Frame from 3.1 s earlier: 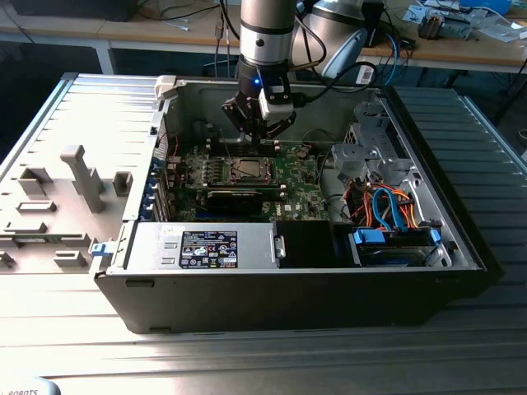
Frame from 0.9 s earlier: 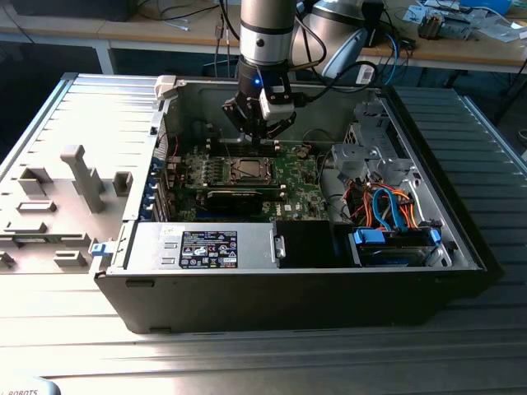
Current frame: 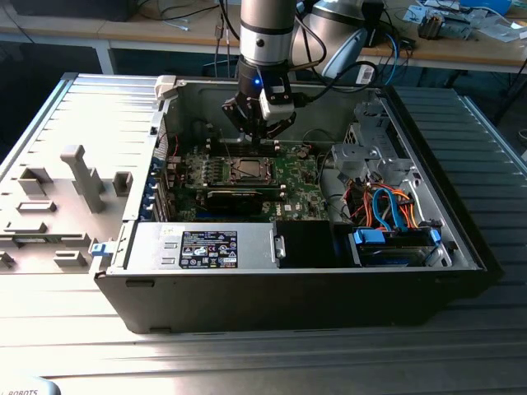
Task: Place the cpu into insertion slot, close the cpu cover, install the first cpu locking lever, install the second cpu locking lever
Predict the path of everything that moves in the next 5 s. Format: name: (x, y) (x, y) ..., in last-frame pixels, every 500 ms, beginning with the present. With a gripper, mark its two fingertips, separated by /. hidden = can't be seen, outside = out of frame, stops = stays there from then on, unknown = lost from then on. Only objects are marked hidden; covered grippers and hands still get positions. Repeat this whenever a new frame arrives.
gripper: (256, 152)/(256, 152) (256, 151)/(256, 151) (256, 151)/(256, 151) (256, 151)/(256, 151) (257, 151)/(256, 151) (256, 151)/(256, 150) (257, 151)/(256, 150) (257, 150)/(256, 150) (256, 150)/(256, 150) (255, 148)/(255, 148) (247, 146)/(247, 146)

